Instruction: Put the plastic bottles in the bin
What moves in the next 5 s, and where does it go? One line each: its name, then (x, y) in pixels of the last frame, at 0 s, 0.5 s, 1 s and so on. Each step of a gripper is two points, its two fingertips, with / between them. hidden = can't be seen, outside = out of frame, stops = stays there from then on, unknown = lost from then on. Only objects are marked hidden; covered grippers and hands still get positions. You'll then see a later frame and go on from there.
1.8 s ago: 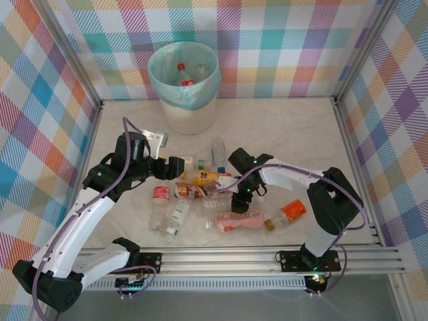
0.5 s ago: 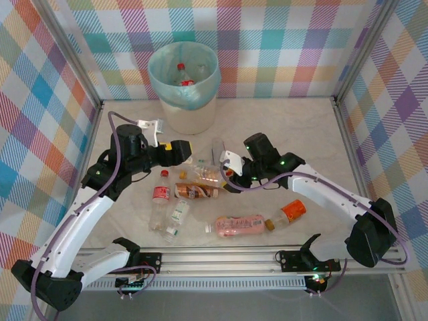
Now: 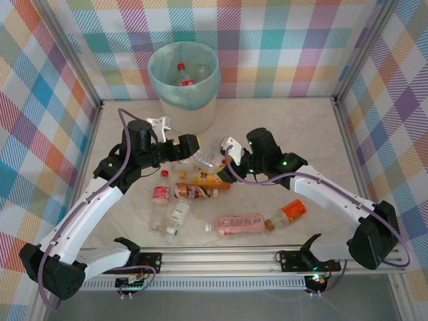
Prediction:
clear plastic bottle: (207, 160) (206, 155) (202, 127) (194, 86) (189, 54) (191, 64) (192, 72) hidden (184, 76) stops
red label cola bottle: (186, 80) (186, 80) (186, 80) (186, 80) (186, 80) hidden hidden hidden (170, 84) hidden (170, 84)
robot's left gripper: (182, 146)/(199, 142) (189, 146)/(199, 144) (186, 142)/(195, 140) (162, 76)/(175, 73) (162, 45)/(177, 43) (169, 64)/(183, 63) (174, 75)/(188, 74) (172, 76)/(191, 74) (164, 58)/(185, 52) (175, 77)/(198, 78) (173, 143)/(193, 151)
robot's right gripper: (217, 171)/(222, 161) (214, 166)/(220, 156) (211, 168)/(221, 152) (207, 129)/(225, 108) (196, 115)/(213, 92) (195, 121)/(210, 100) (194, 124)/(208, 104) (193, 125)/(207, 105) (193, 126)/(207, 106) (207, 149)/(220, 130) (231, 226)/(228, 201)

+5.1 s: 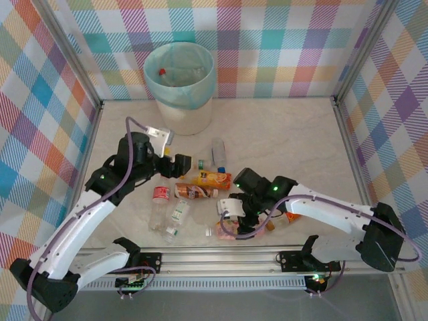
pink label bottle: (237, 229) (236, 228) (234, 227) (224, 209) (209, 171) (207, 163) (205, 150) (194, 101) (168, 61) (164, 74) (169, 78)
robot's left gripper: (170, 150)/(190, 157) (159, 153)/(180, 160) (157, 154)/(179, 160) (162, 151)/(183, 157) (184, 144)/(199, 150) (194, 148)/(200, 151) (190, 136)/(193, 137) (168, 73)/(174, 73) (149, 39)/(156, 38) (153, 52)/(160, 52) (165, 65)/(171, 65)
robot's right gripper: (235, 234)/(230, 210) (237, 239)/(230, 217) (238, 236)/(234, 220) (226, 219)/(225, 204) (211, 182)/(216, 168) (208, 178)/(213, 164) (205, 176)/(215, 153) (206, 130)/(228, 107) (198, 119)/(219, 95) (191, 128)/(209, 105) (190, 131)/(208, 108)

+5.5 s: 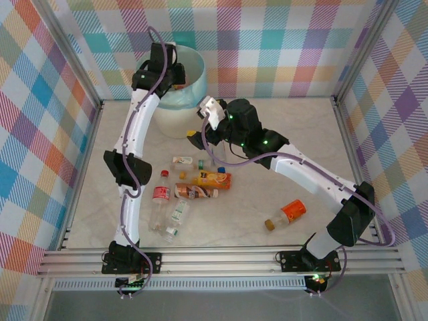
robot's left gripper: (173, 72)/(178, 72) (171, 74)/(178, 73) (158, 74)/(176, 71) (133, 49)/(154, 43) (141, 106)/(161, 104) (138, 159)/(158, 156) (148, 177)/(164, 174) (156, 174)/(168, 172) (159, 174)/(169, 173) (159, 175)/(169, 175) (159, 175)/(165, 174)
robot's right gripper: (189, 131)/(207, 109) (190, 134)/(208, 112) (191, 134)/(208, 112) (194, 140)/(211, 118) (199, 167)/(206, 146) (190, 205)/(191, 184) (189, 199)/(194, 179) stops

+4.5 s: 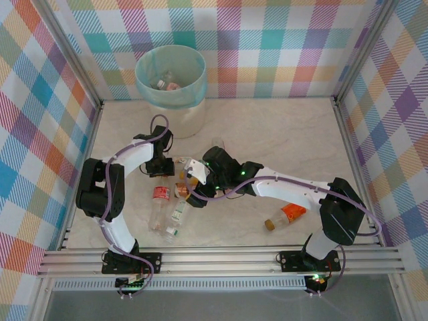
red label cola bottle: (160, 202) (158, 201) (154, 196) (140, 188) (132, 154) (143, 89) (156, 62) (169, 59) (176, 67) (177, 71) (177, 73)
robot's left gripper: (159, 175)/(169, 175) (159, 175)/(165, 174) (153, 167)/(159, 166) (133, 152)/(140, 151) (116, 117)/(124, 116) (124, 41)/(131, 39) (133, 11)/(141, 10) (157, 28)/(163, 27) (167, 44)/(173, 42) (162, 56)/(179, 50) (152, 55)/(172, 47)
robot's right gripper: (188, 199)/(195, 180) (188, 198)/(196, 179) (188, 197)/(196, 179) (187, 194)/(195, 175) (175, 163)/(184, 141) (183, 105)/(198, 87) (187, 87)/(202, 73) (189, 88)/(203, 74) (191, 95)/(205, 82) stops

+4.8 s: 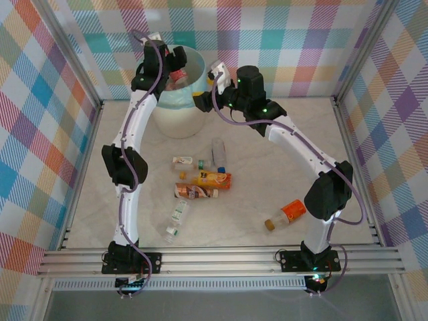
orange label bottle with gold cap: (286, 215) (286, 215) (286, 215) (286, 215) (286, 215) (286, 215) (283, 209) (272, 192) (252, 170) (236, 166) (222, 162)
robot's left gripper: (157, 59)/(177, 51) (146, 50)/(169, 44) (163, 102)/(187, 105) (195, 142)/(215, 154) (229, 157)/(245, 172) (229, 156)/(246, 172) (226, 154)/(244, 169) (215, 141)/(235, 149) (217, 133)/(234, 138) (220, 137)/(233, 145) (221, 138)/(229, 143)
robot's right gripper: (194, 94)/(207, 82) (197, 107)/(210, 94) (215, 138)/(229, 128) (247, 159)/(268, 160) (283, 186)/(306, 203) (277, 206)/(294, 224) (271, 206)/(283, 219) (268, 194)/(278, 202) (240, 166)/(249, 166) (217, 164)/(221, 158) (214, 168)/(218, 160)

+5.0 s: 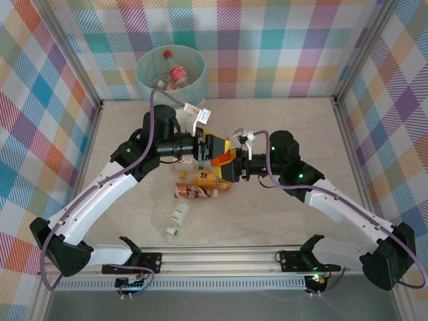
orange label bottle with gold cap: (222, 162) (194, 121) (167, 80) (153, 69) (160, 75) (164, 75) (164, 74) (159, 75) stops
robot's left gripper: (221, 138)/(229, 143) (202, 122)/(213, 126) (150, 53)/(167, 52) (136, 47)/(150, 43) (146, 59)/(163, 57) (144, 58)/(161, 55) (145, 62)/(158, 59) (136, 70)/(151, 66) (113, 59)/(135, 52) (148, 119)/(167, 120) (151, 131)/(169, 132)
robot's right gripper: (214, 167)/(218, 160) (209, 150)/(220, 136) (204, 105)/(225, 96) (194, 100)/(216, 92) (191, 108)/(211, 100) (190, 108)/(209, 100) (190, 109)/(209, 102) (193, 107)/(213, 103) (204, 125)/(223, 122) (212, 147)/(229, 145) (214, 158)/(230, 157)

